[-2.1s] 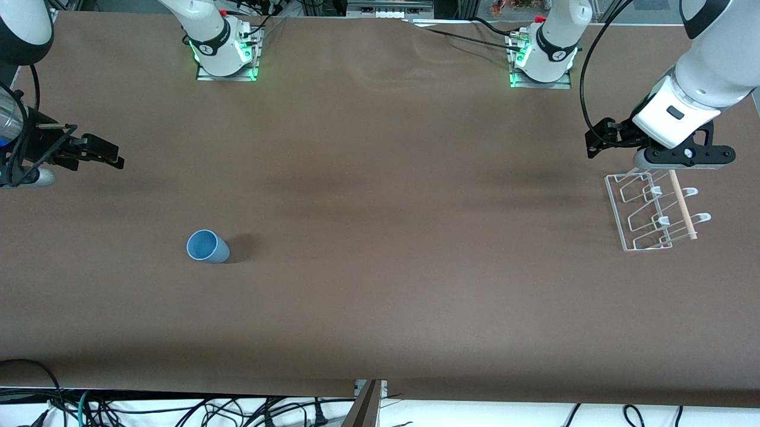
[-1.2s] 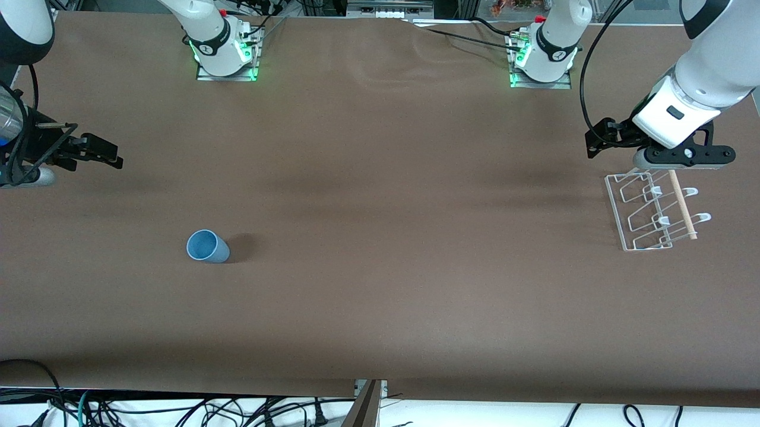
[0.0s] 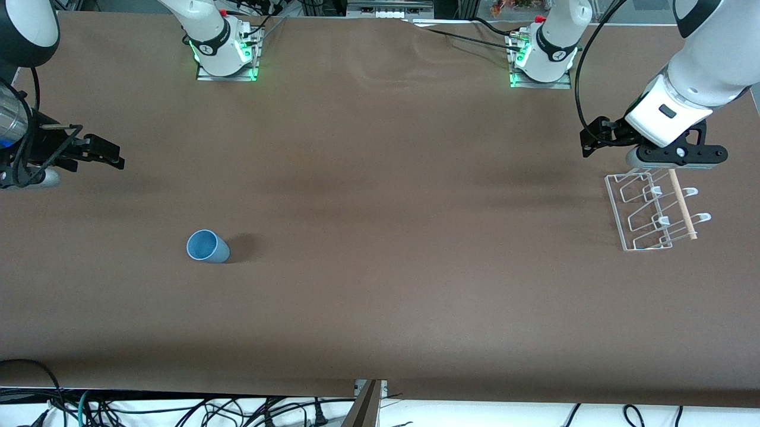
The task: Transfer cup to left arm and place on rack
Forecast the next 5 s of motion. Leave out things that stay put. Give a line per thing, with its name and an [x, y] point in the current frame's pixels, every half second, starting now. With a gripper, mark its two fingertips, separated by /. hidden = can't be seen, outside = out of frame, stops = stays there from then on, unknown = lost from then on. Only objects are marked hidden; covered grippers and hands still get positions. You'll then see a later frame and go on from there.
blue cup: [208, 247] [208, 247] [208, 247] [208, 247] [208, 247] [208, 247] [212, 246] [230, 231] [281, 202] [374, 220] [423, 195]
robot's left gripper: [585, 152]/[631, 153] [585, 152]/[631, 153] [585, 152]/[631, 153] [585, 152]/[630, 153] [585, 152]/[630, 153] [584, 151]/[630, 153] [585, 151]/[630, 152] [585, 151]/[630, 152] [566, 151]/[611, 156] [509, 161]/[543, 174] [477, 173]/[506, 200]
robot's right gripper: [78, 167]/[121, 165] [82, 169]/[125, 167] [117, 198]/[155, 195] [153, 229]/[189, 224] [158, 238]/[193, 235] [171, 247]/[204, 245] [197, 245]/[204, 245] [211, 238]/[212, 238] [268, 194]/[269, 195] [363, 212]/[364, 213] [411, 187]/[413, 188]

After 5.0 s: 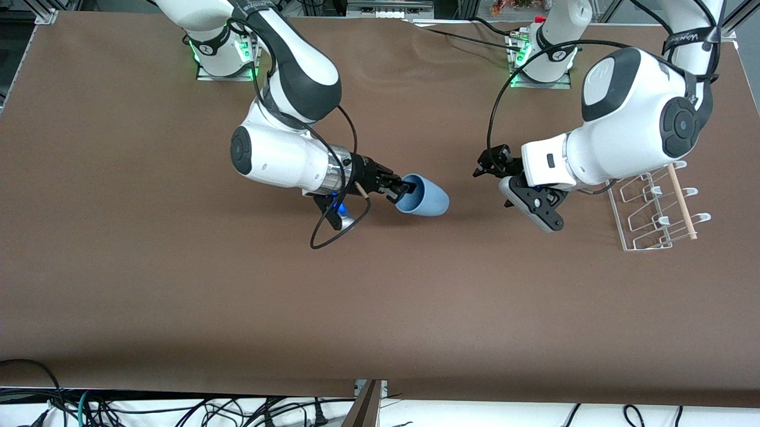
blue cup: [423, 196] [436, 187] [435, 190] [432, 194] [434, 195] [436, 196] [467, 204] [520, 218] hidden hidden hidden
robot's left gripper: [478, 172]/[507, 199] [472, 177]/[488, 215] [458, 177]/[462, 218] [440, 179]/[439, 219] [431, 182]/[429, 212] [431, 184]/[430, 214] [466, 193]/[464, 222] [529, 207]/[527, 235] [600, 194]/[602, 223] [651, 166]/[664, 194] [666, 153]/[682, 178]
robot's right gripper: [411, 187]/[412, 189] [425, 176]/[426, 178] [425, 179]/[426, 180] [421, 183]/[423, 185] [423, 183]/[424, 184] [394, 189]/[404, 203] [264, 200]/[282, 227] [139, 205]/[157, 224] [94, 199]/[128, 214] [102, 195]/[141, 207] [105, 159]/[148, 165]

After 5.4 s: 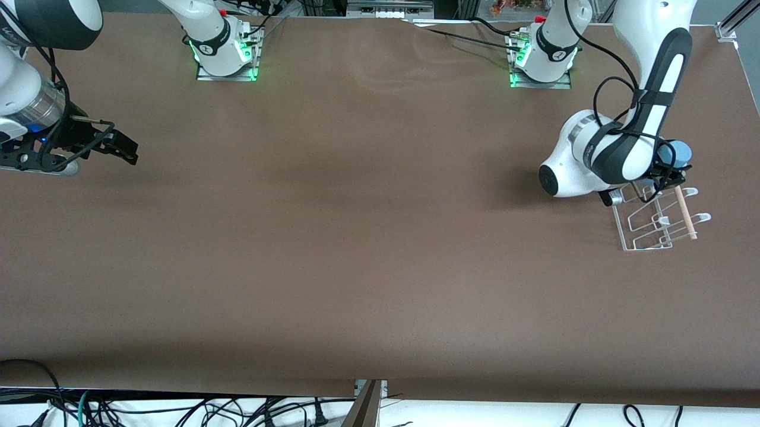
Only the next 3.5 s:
robot's left gripper: [674, 144]/[689, 167] [665, 137]/[678, 158] [663, 139]/[676, 159] [656, 140]/[674, 167] [630, 149]/[661, 170] [598, 168]/[638, 184] [599, 179]/[647, 193] [612, 196]/[662, 204]
robot's right gripper: [89, 155]/[133, 161] [77, 151]/[123, 154] [72, 151]/[116, 150] [75, 147]/[118, 146] stops

